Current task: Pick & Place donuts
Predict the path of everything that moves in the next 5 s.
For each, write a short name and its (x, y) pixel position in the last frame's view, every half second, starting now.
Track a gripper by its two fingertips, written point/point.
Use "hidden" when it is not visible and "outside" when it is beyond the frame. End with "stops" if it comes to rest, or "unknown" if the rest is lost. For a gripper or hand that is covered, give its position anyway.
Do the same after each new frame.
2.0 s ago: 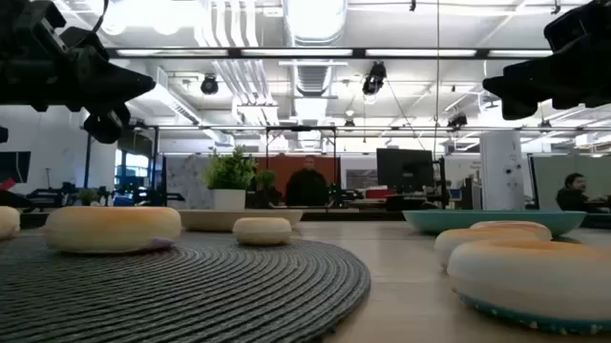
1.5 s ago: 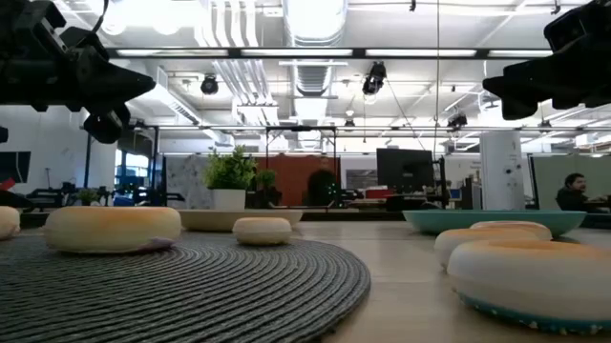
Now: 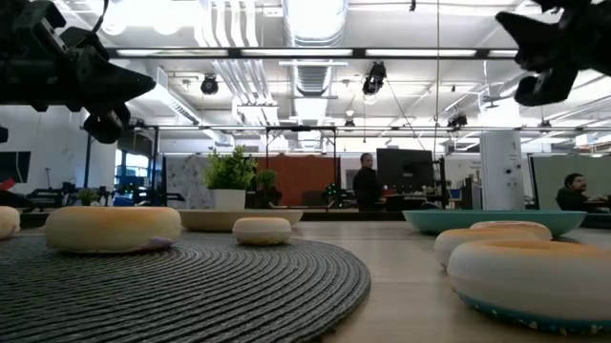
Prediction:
robot's right gripper: outside/(494, 18) outside outside outside outside outside (572, 175)/(572, 175) (538, 211)/(543, 212) (502, 127)/(499, 141) (564, 161)/(527, 164) (521, 225)/(500, 215)

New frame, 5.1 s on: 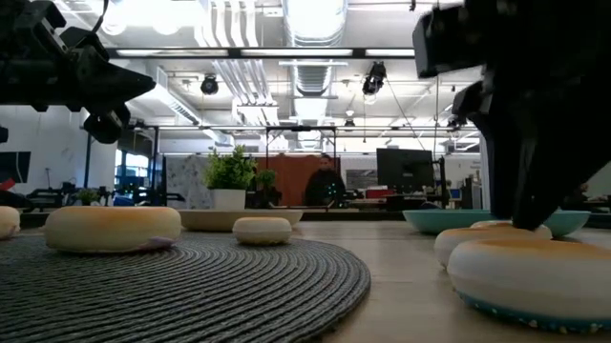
small red iced donut: (511, 234) (526, 233) (530, 234) (531, 229) (451, 194) (422, 191) (420, 182) (362, 115) (327, 85) (291, 55) (271, 34)
robot's left gripper: (150, 95)/(150, 95) (150, 95)/(150, 95) (150, 95)/(150, 95) (150, 95)/(150, 95) (150, 96)/(150, 96) (151, 99)/(151, 99) (151, 99)/(151, 99) (151, 99)/(151, 99) (158, 89)/(158, 89) (169, 89)/(169, 89) (206, 46)/(206, 45)
robot's right gripper: (522, 234)/(502, 223) (517, 207)/(502, 197) (542, 246)/(525, 229) (556, 238)/(552, 235) (411, 133)/(411, 133) (413, 191)/(417, 196) (424, 178)/(437, 191) (335, 77)/(357, 114) (281, 9)/(290, 40) (269, 14)/(273, 37) (267, 4)/(270, 24)

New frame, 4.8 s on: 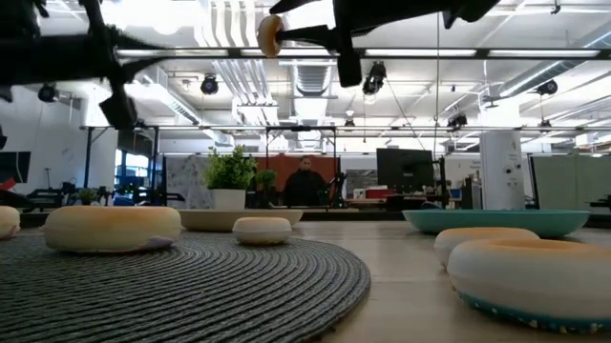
small red iced donut: (270, 36) (271, 30) (272, 24) (277, 77) (190, 180) hidden hidden hidden hidden hidden (220, 127)
robot's left gripper: (182, 61)/(182, 61) (246, 54)/(249, 42) (261, 26)/(271, 23) (261, 22)/(270, 19) (258, 58)/(262, 58) (165, 141)/(169, 142) (109, 178)/(116, 177) (111, 204)/(123, 199) (115, 222)/(126, 218) (122, 223)/(122, 223) (226, 138)/(226, 138)
robot's right gripper: (270, 16)/(273, 36) outside/(268, 7) (273, 0)/(274, 19) (273, 1)/(275, 20) (290, 16)/(297, 35) (355, 52)/(368, 67) (355, 69)/(368, 82) (355, 67)/(368, 80) (356, 68)/(369, 81) (359, 67)/(371, 80) (385, 36)/(395, 48)

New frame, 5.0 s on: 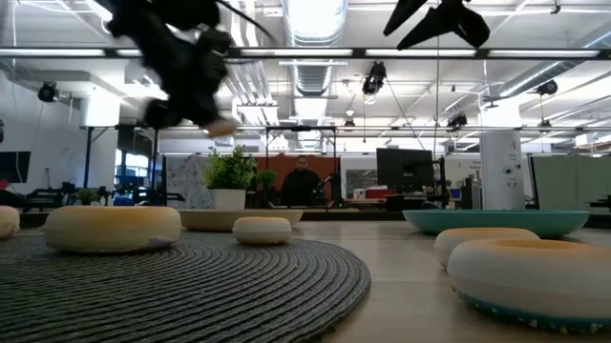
small red iced donut: (220, 127) (380, 148) (475, 187) (506, 212) hidden hidden hidden hidden hidden hidden hidden
small orange-yellow iced donut: (487, 250) (487, 250) (487, 250) (487, 250) (487, 250) (487, 250) (487, 250) (487, 250) (474, 249) (455, 248) (428, 156)
robot's left gripper: (226, 138)/(226, 138) (381, 153)/(381, 153) (472, 188)/(472, 188) (473, 207)/(493, 200) (423, 161)/(439, 157) (316, 142)/(327, 130) (241, 150)/(249, 139) (212, 144)/(218, 131) (211, 143)/(216, 131) (211, 143)/(216, 131) (221, 132)/(224, 119)
robot's right gripper: (385, 36)/(395, 48) outside/(425, 7) outside outside/(452, 4) outside/(452, 7) (462, 40)/(465, 57) (517, 100)/(505, 123) (547, 208)/(505, 205) (535, 247)/(499, 236) (479, 266)/(466, 259) (433, 141)/(433, 141)

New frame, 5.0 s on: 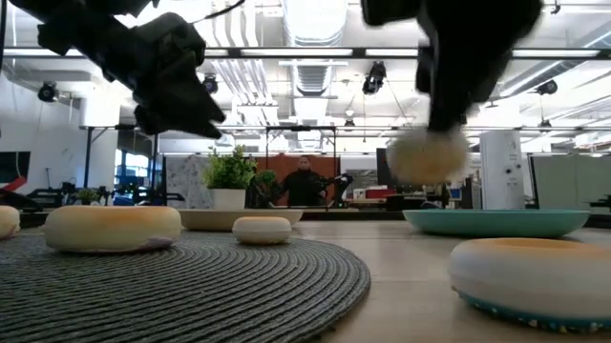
small orange-yellow iced donut: (428, 156) (351, 29) (348, 28) (345, 28) (345, 29) (344, 46) (370, 96) (415, 120) (445, 171) (445, 195) (434, 207)
teal plate: (496, 222) (496, 222) (496, 222) (496, 222) (496, 222) (496, 222) (496, 222) (496, 222) (496, 222) (487, 222) (481, 222)
robot's left gripper: (221, 132)/(224, 119) (262, 47)/(264, 43) (310, 47)/(320, 48) (331, 38)/(341, 38) (337, 33)/(347, 33) (341, 50)/(341, 50) (369, 105)/(369, 105) (413, 122)/(414, 122) (441, 165)/(441, 165) (434, 211)/(434, 211) (427, 209)/(427, 216)
robot's right gripper: (433, 141)/(433, 141) (354, 19)/(354, 19) (343, 17)/(343, 17) (347, 21)/(347, 21) (346, 22)/(346, 22) (353, 23)/(355, 33) outside/(415, 10) outside outside stops

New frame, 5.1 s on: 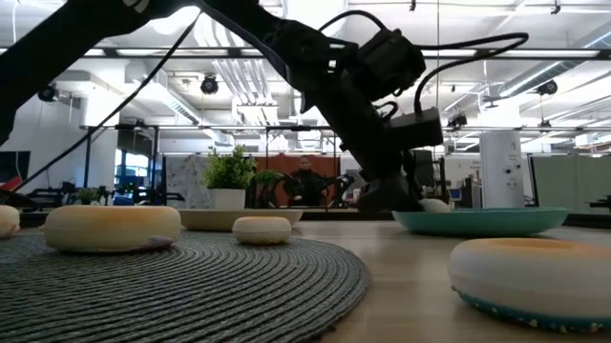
small yellow iced donut: (262, 231) (262, 231) (262, 231) (262, 231) (262, 231) (262, 230) (262, 230) (263, 230) (247, 150) (274, 78) (273, 49)
robot's left gripper: (422, 209)/(421, 219) (399, 185)/(396, 192) (316, 167)/(312, 163) (193, 171)/(182, 156) (142, 155)/(130, 140) (146, 145)/(137, 130) (149, 149)/(141, 135) (152, 149)/(145, 135) (160, 143)/(153, 129) (206, 69)/(209, 71) (241, 64)/(248, 65)
robot's right gripper: outside outside outside (394, 65)/(406, 82) (295, 147)/(300, 152) (254, 197)/(256, 194) (266, 222)/(267, 214) (258, 232)/(259, 226) (243, 143)/(243, 143) (275, 70)/(275, 70) (275, 41)/(275, 42)

